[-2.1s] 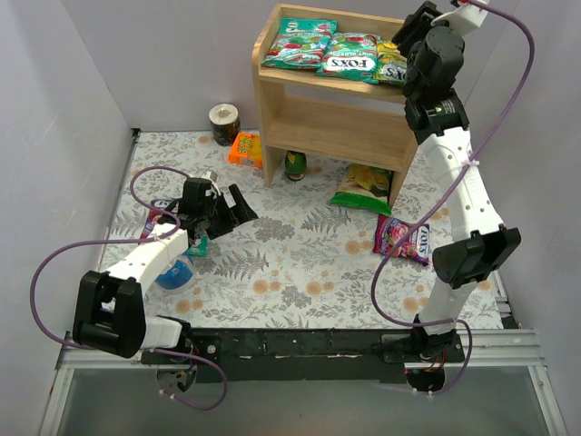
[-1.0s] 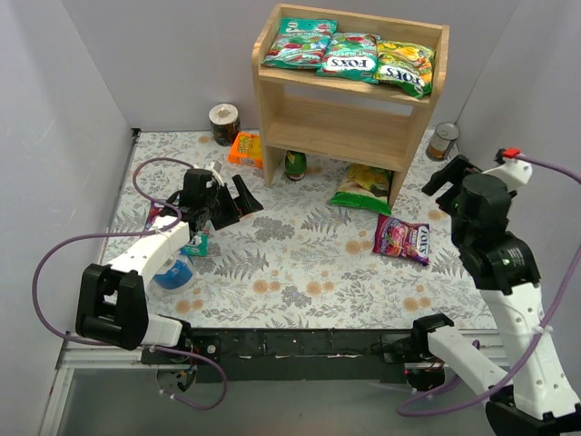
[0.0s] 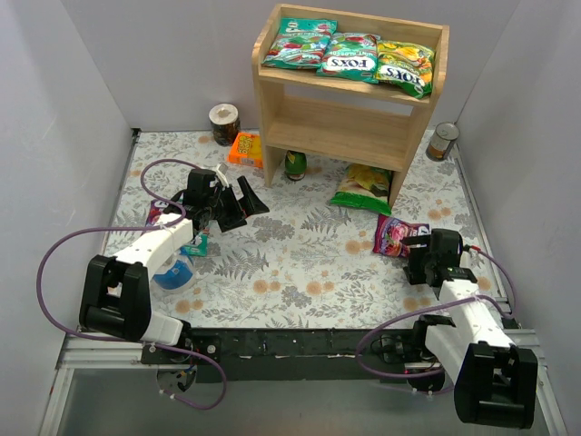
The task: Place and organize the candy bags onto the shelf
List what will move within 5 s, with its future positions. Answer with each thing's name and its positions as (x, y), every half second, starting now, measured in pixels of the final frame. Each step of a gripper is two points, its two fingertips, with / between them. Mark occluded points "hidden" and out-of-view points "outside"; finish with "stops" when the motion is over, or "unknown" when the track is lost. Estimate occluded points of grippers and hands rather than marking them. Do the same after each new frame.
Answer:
purple Fox's candy bag: (401, 240) (401, 240) (400, 240) (390, 229) (362, 194) (325, 163) (305, 129) (305, 120) (302, 127) (298, 132) (296, 124)
robot's left gripper: (246, 222)/(268, 209) (246, 221)/(268, 208) (247, 215)/(269, 202) (247, 218)/(269, 205) (241, 220)/(265, 207) (236, 222)/(261, 208) stops
robot's right gripper: (403, 241)/(406, 267) (405, 245)/(406, 258) (407, 252)/(407, 252) (397, 229)/(397, 229) (375, 201)/(375, 201) (335, 165)/(335, 165) (314, 132)/(314, 132) (312, 121)/(312, 121) (312, 148)/(312, 148) (312, 142)/(312, 142) (307, 125)/(307, 125)

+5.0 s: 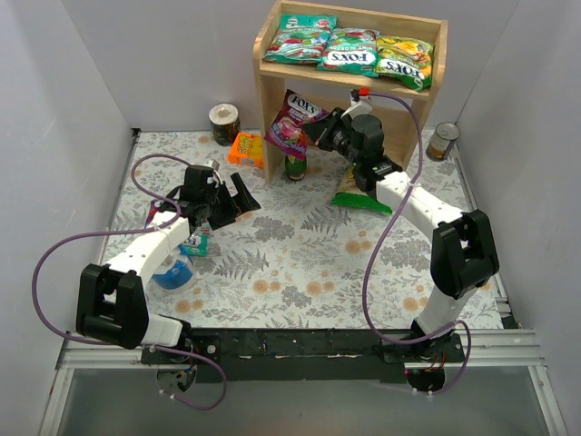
robot's left gripper: (235, 219)/(259, 206) (235, 218)/(259, 205) (235, 218)/(259, 205) (235, 218)/(259, 205) (235, 218)/(259, 205) (235, 218)/(259, 205) (233, 218)/(258, 204) (232, 213)/(257, 200) (231, 212)/(257, 199) (230, 212)/(256, 198) (205, 213)/(229, 194)
robot's right gripper: (307, 125)/(307, 125) (314, 128)/(314, 128) (312, 114)/(312, 114) (309, 101)/(317, 107) (325, 108)/(334, 114) (319, 110)/(324, 113) (311, 109)/(314, 111) (296, 105)/(298, 106) (307, 113)/(310, 114) (321, 111)/(324, 113) (306, 108)/(309, 109)

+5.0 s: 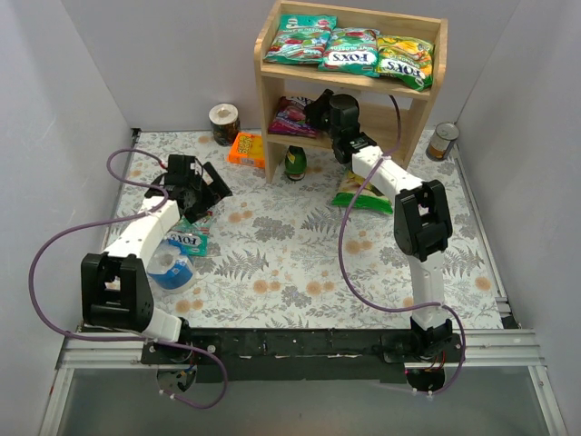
teal Fox's candy bag: (189, 227) (189, 227) (189, 227) (206, 227) (206, 227) (217, 226) (265, 224) (268, 223) (264, 224) stops
robot's left gripper: (207, 213)/(231, 194) (179, 214)/(201, 191) (157, 224)/(179, 203) (187, 219)/(195, 211) (186, 220)/(204, 205) (194, 226)/(210, 215) (243, 228)/(262, 219) (233, 238)/(258, 223) (232, 262)/(256, 241) stops
robot's right gripper: (306, 108)/(309, 109) (308, 116)/(321, 120) (310, 126)/(328, 128) (306, 133)/(326, 132) (317, 140)/(337, 137) (291, 202)/(311, 194) (286, 224)/(305, 219) (282, 232)/(297, 231) (275, 250)/(286, 251) (278, 244)/(282, 244) (267, 241)/(267, 241)

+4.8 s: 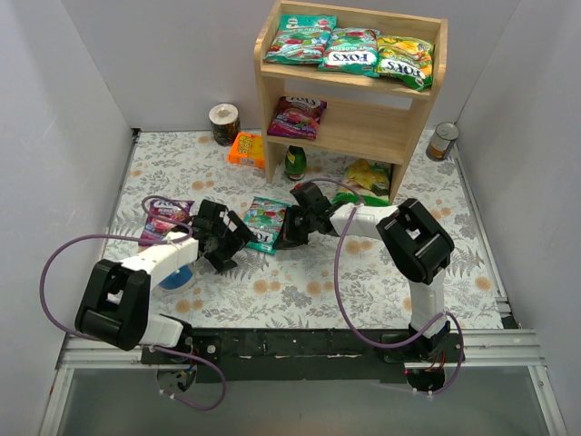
teal Fox's candy bag: (265, 224) (260, 223) (261, 227) (264, 227) (285, 195) (328, 151) (349, 122) (343, 119) (340, 122) stops
robot's left gripper: (236, 263)/(257, 241) (239, 249)/(259, 228) (247, 235)/(256, 225) (255, 226)/(258, 223) (270, 199)/(272, 195) (328, 134)/(331, 130) (341, 124)/(344, 120) (337, 116)/(339, 112) (334, 134)/(344, 119) (329, 146)/(344, 125) (267, 183)/(292, 156)
robot's right gripper: (274, 246)/(274, 246) (259, 235)/(259, 235) (260, 242)/(260, 242) (271, 241)/(285, 254) (327, 224)/(347, 232) (364, 219)/(386, 227) (384, 228)/(409, 236) (392, 230)/(418, 238) (394, 229)/(421, 237) (396, 228)/(423, 237) (390, 222)/(421, 232)

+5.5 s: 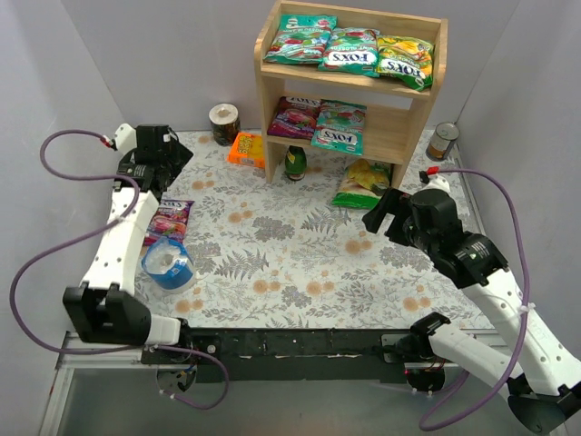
purple Fox's candy bag: (166, 223) (167, 223) (183, 216) (215, 213) (232, 236) (237, 250) (238, 250) (239, 250) (255, 249) (263, 238) (256, 227)
robot's left gripper: (157, 184)/(179, 156) (136, 225)/(150, 198) (169, 221)/(183, 199) (223, 214)/(240, 202) (239, 246)/(257, 236) (223, 254)/(245, 239) (215, 265)/(232, 249) (215, 266)/(233, 251) (232, 254)/(251, 243) (232, 239)/(258, 224) (228, 254)/(251, 231)
robot's right gripper: (365, 217)/(394, 227) (357, 212)/(386, 222) (359, 211)/(388, 220) (361, 213)/(389, 222) (357, 219)/(385, 228) (307, 243)/(329, 239) (262, 237)/(276, 229) (263, 252)/(266, 250) (283, 266)/(283, 266) (282, 259)/(282, 259) (262, 241)/(262, 241)

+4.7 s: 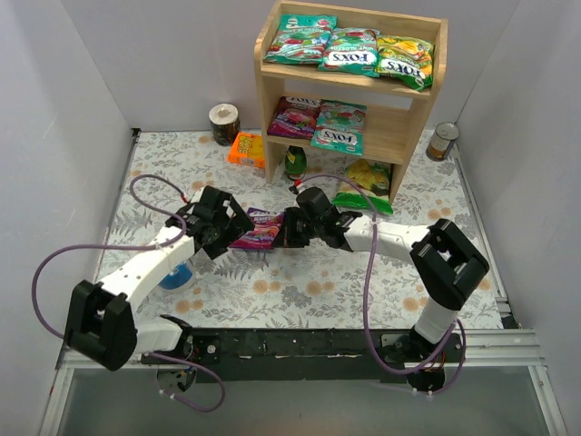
purple Fox's candy bag: (258, 230) (256, 229) (255, 233) (257, 235) (269, 216) (309, 174) (349, 123) (374, 118) (378, 114) (383, 121) (389, 124)
robot's left gripper: (226, 249)/(251, 228) (231, 249)/(253, 226) (233, 246)/(247, 229) (239, 236)/(243, 232) (250, 212)/(253, 208) (297, 168)/(300, 164) (344, 114)/(347, 110) (371, 115)/(375, 112) (373, 108)/(376, 105) (384, 123)/(386, 120) (396, 132)/(401, 129)
robot's right gripper: (272, 245)/(272, 245) (256, 239)/(256, 239) (256, 245)/(256, 245) (255, 247)/(257, 249) (303, 220)/(321, 230) (369, 225)/(395, 236) (402, 233)/(431, 246) (425, 244)/(456, 259) (435, 253)/(467, 267) (441, 254)/(473, 268) (445, 253)/(476, 268)

